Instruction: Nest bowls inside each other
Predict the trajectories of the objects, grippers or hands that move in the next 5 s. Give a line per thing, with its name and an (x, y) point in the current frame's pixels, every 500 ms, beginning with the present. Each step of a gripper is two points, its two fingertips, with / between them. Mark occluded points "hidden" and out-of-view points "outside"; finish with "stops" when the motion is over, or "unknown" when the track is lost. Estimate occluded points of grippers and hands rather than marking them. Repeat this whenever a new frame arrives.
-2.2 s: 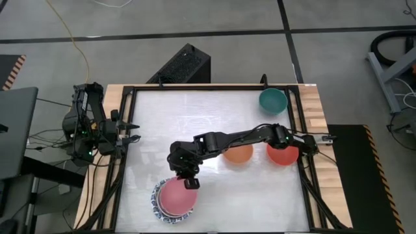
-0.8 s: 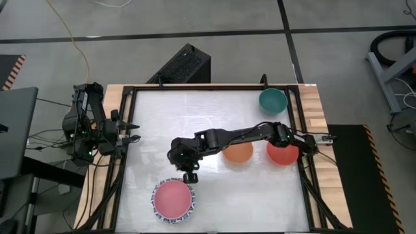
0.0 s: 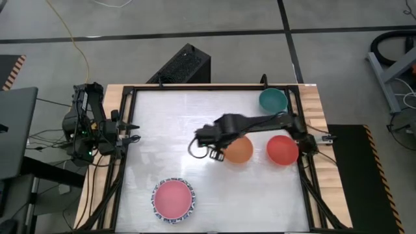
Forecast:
teal bowl: (273, 101) (273, 101) (274, 100) (274, 99) (262, 97) (231, 93) (210, 122) (191, 158) (176, 190) (175, 195) (174, 196)
robot's right gripper: (220, 141)/(221, 138) (259, 117)/(262, 115) (256, 113)/(263, 107) (261, 111)/(267, 107) (254, 103)/(254, 103) (225, 106)/(225, 105) (209, 134)/(209, 134) (191, 170)/(191, 170) (194, 192)/(194, 192) (192, 199)/(192, 199) (190, 199)/(190, 199)

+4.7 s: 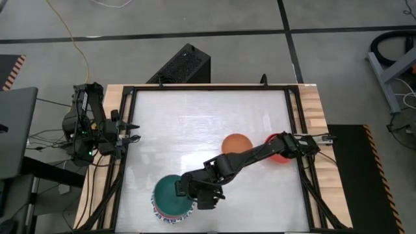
robot's right gripper: (190, 199)/(190, 199) (190, 199)/(190, 199) (192, 200)/(191, 200) (189, 201)/(188, 201) (191, 202)/(187, 201) (191, 205)/(183, 203) (192, 201)/(189, 200) (192, 199)/(190, 198) (192, 202)/(192, 202) (189, 193)/(188, 192) (217, 147)/(217, 145)

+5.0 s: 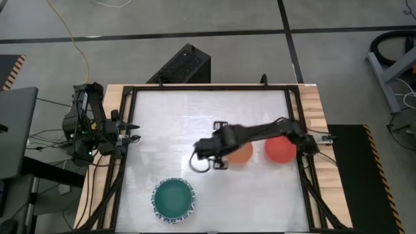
red bowl: (280, 148) (280, 148) (280, 148) (280, 148) (280, 148) (277, 141) (264, 119) (234, 142) (204, 165) (180, 185) (177, 189)
robot's right gripper: (217, 147)/(217, 145) (261, 129)/(263, 128) (267, 158)/(270, 155) (262, 156)/(268, 150) (263, 157)/(269, 151) (265, 152)/(266, 152) (253, 132)/(253, 132) (220, 122)/(220, 122) (197, 154)/(197, 154) (192, 196)/(192, 196) (190, 204)/(190, 204)

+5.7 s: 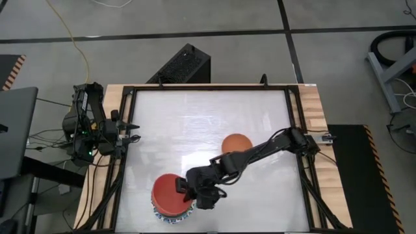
robot's right gripper: (186, 203)/(186, 203) (190, 200)/(190, 200) (191, 201)/(189, 200) (191, 200)/(187, 198) (192, 201)/(185, 197) (192, 202)/(186, 198) (191, 202)/(184, 198) (190, 203)/(184, 198) (191, 202)/(181, 194) (189, 206)/(180, 197) (199, 175)/(199, 175)

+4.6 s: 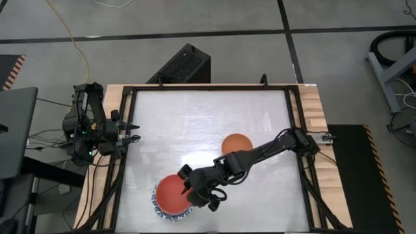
orange bowl: (237, 149) (237, 149) (237, 149) (237, 149) (236, 151) (235, 151) (234, 149) (231, 145) (209, 139) (188, 161) (183, 184)
robot's right gripper: (188, 203)/(182, 196) (208, 170)/(208, 169) (230, 160)/(231, 151) (231, 162)/(234, 151) (229, 164)/(232, 154) (225, 162)/(228, 151) (226, 167)/(228, 156) (226, 159)/(226, 159) (209, 156)/(209, 156) (197, 173)/(196, 173) (197, 200)/(197, 200)

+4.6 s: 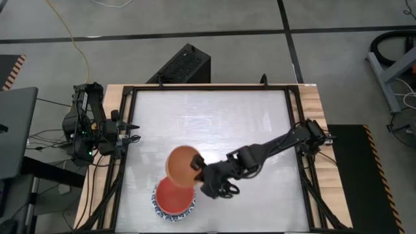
orange bowl: (185, 166) (182, 188) (177, 182) (174, 185) (176, 190) (175, 192) stops
robot's right gripper: (196, 179)/(196, 179) (197, 200)/(196, 200) (192, 195)/(192, 194) (190, 195)/(189, 195) (194, 201)/(194, 201) (191, 203)/(189, 201) (192, 205)/(185, 200) (186, 202)/(182, 198) (185, 200)/(185, 200) (182, 197)/(182, 197) (183, 200)/(183, 200)

